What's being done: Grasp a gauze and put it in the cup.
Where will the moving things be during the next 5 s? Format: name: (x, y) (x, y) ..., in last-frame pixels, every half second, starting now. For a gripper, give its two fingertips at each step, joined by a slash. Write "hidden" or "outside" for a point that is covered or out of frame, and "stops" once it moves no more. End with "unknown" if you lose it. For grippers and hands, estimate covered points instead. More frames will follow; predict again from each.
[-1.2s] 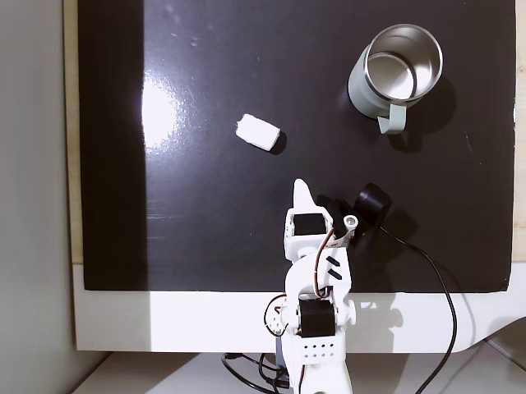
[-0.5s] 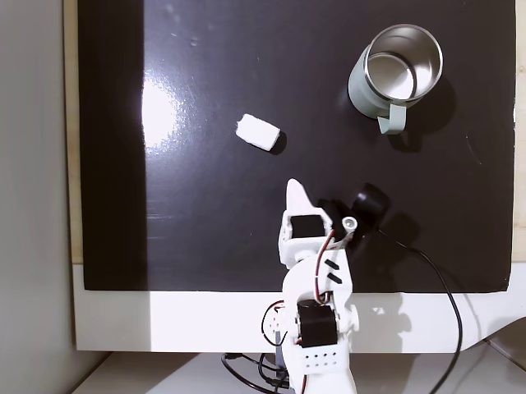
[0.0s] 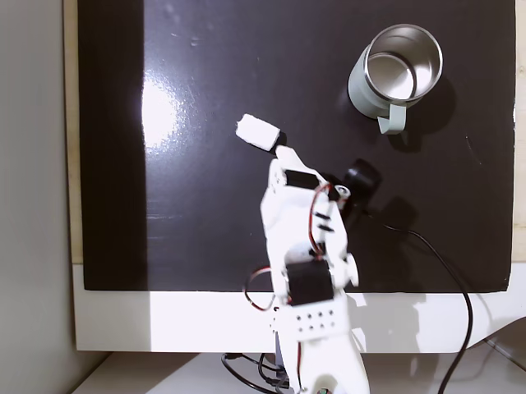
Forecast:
white gauze roll: (258, 132) (258, 132) (258, 132) hidden hidden hidden hidden (354, 100) (376, 74) (396, 61) hidden
gripper: (276, 155)/(280, 147) (256, 155)/(280, 116) (251, 145)/(278, 100) (249, 153)/(272, 111) (247, 151)/(254, 138) (245, 148)/(248, 142) (264, 136)/(268, 130) (353, 105)/(359, 99) (380, 75)/(386, 69) (397, 69)/(404, 64) (400, 71)/(450, 31)

